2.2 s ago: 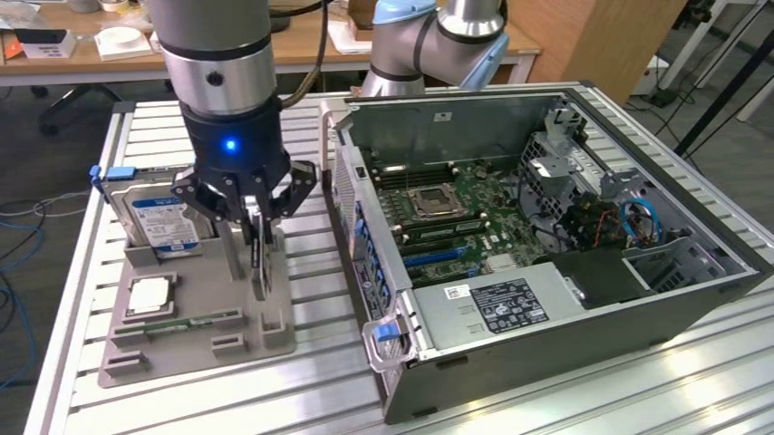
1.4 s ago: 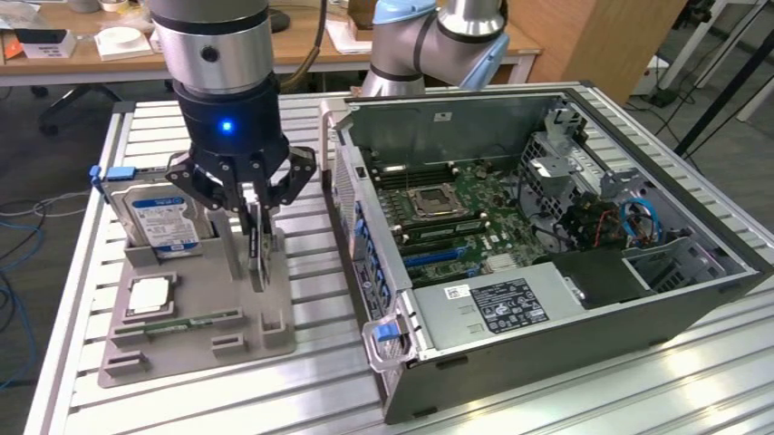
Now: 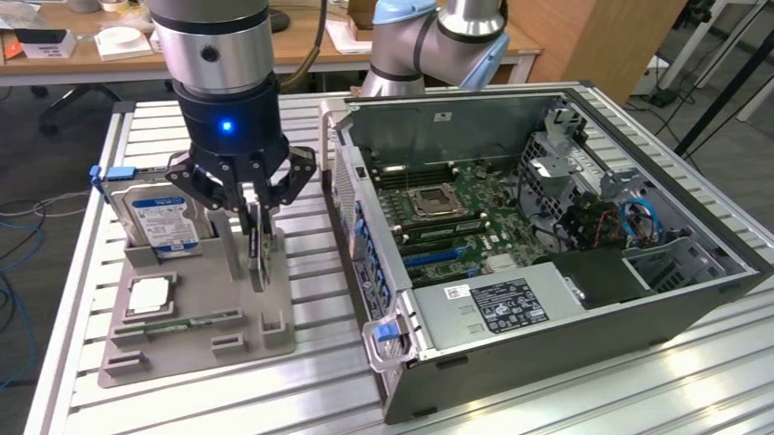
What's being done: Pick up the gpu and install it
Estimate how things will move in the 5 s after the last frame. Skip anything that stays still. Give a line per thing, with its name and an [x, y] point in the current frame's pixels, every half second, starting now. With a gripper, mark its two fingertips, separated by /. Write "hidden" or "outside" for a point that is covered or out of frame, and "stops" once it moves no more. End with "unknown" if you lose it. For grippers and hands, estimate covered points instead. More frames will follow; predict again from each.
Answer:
graphics card: [256, 240] [256, 240] [256, 240] [256, 240] [255, 235] [254, 228] [252, 221] [251, 214] [251, 208] [251, 203] [250, 197]
gripper: [266, 229]/[250, 230] [266, 229]/[250, 230] [266, 229]/[250, 230] [266, 229]/[250, 230] [265, 226]/[249, 227] [264, 219]/[248, 220] [263, 211]/[246, 212] [262, 205]/[245, 206] [261, 199]/[243, 200] [260, 193]/[242, 194] [259, 186]/[241, 187]

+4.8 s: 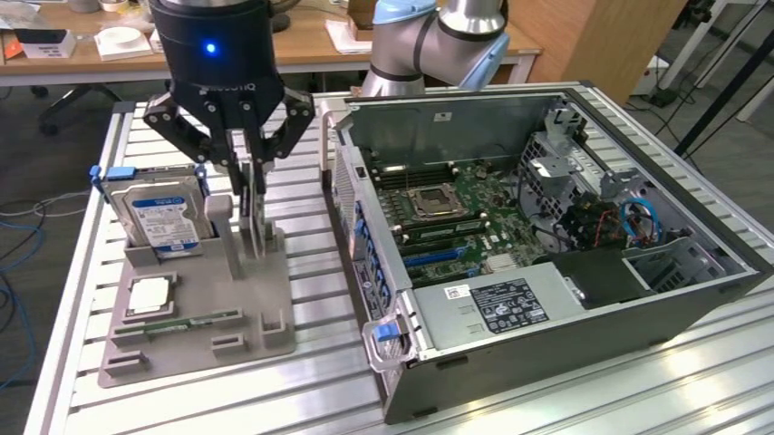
graphics card: [250, 199] [250, 195] [250, 192] [250, 190] [250, 190] [250, 187] [249, 184] [251, 182] [256, 181] [261, 180] [266, 180]
gripper: [259, 189]/[241, 190] [259, 185]/[241, 186] [258, 183]/[240, 184] [258, 181]/[240, 182] [258, 180]/[240, 182] [258, 180]/[240, 182] [257, 177]/[239, 178] [257, 173]/[238, 175] [260, 173]/[241, 174] [265, 172]/[247, 174] [273, 171]/[255, 173]

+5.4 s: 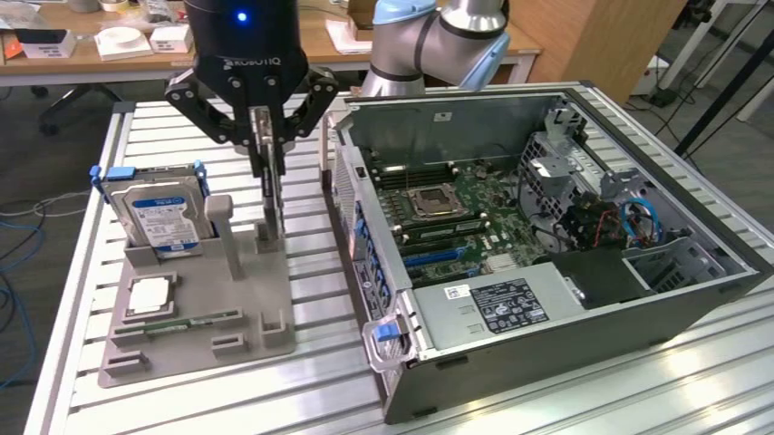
graphics card: [270, 179] [276, 177] [283, 175] [287, 174] [290, 173] [292, 172] [294, 171] [296, 170] [299, 170] [304, 168] [312, 167]
gripper: [278, 171]/[260, 172] [286, 170]/[268, 171] [291, 169]/[274, 170] [294, 165]/[276, 167] [298, 162]/[281, 164] [302, 161]/[285, 163] [303, 161]/[285, 163] [303, 161]/[285, 163] [304, 161]/[287, 163] [308, 161]/[291, 162] [317, 160]/[300, 161]

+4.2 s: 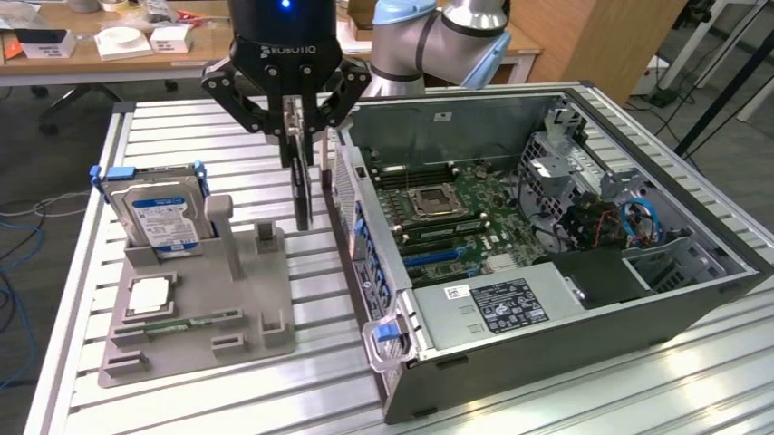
graphics card: [300, 169] [307, 168] [313, 166] [314, 165] [314, 161] [317, 158] [321, 156] [325, 154] [329, 153] [333, 152] [336, 151]
gripper: [306, 161]/[288, 162] [312, 160]/[295, 162] [319, 160]/[301, 161] [319, 159]/[302, 160] [319, 154]/[302, 155] [324, 152]/[307, 154] [326, 149]/[309, 150] [329, 146]/[312, 148] [333, 144]/[316, 145] [337, 143]/[320, 145] [340, 143]/[323, 144]

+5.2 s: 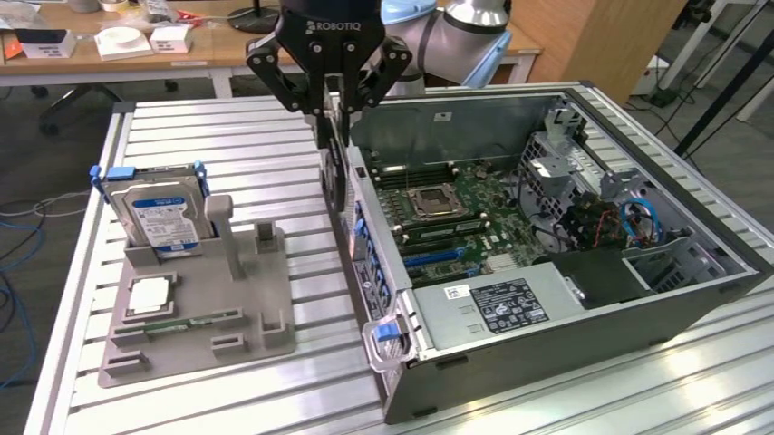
graphics card: [336, 151] [339, 150] [341, 150] [342, 150] [344, 150] [345, 150] [347, 150] [351, 149] [355, 149] [358, 148] [362, 148]
gripper: [340, 143]/[323, 144] [343, 142]/[326, 144] [345, 142]/[328, 143] [347, 142]/[330, 143] [349, 142]/[332, 143] [349, 142]/[332, 143] [351, 142]/[334, 143] [354, 141]/[337, 142] [358, 141]/[341, 142] [362, 141]/[345, 142] [365, 140]/[349, 141]

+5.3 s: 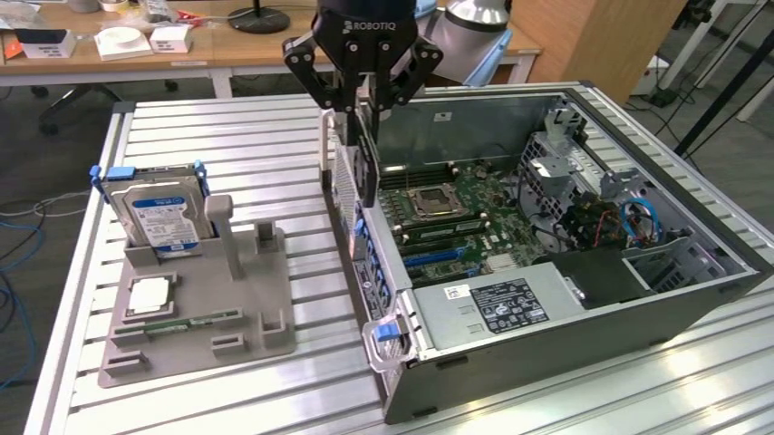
graphics card: [364, 147] [368, 146] [372, 146] [376, 146] [381, 145] [384, 145] [388, 145] [393, 144] stops
gripper: [367, 140]/[351, 141] [371, 140]/[355, 141] [375, 139]/[359, 140] [379, 139]/[362, 140] [383, 139]/[366, 140] [387, 138]/[371, 139] [391, 138]/[375, 139] [395, 137]/[379, 139] stops

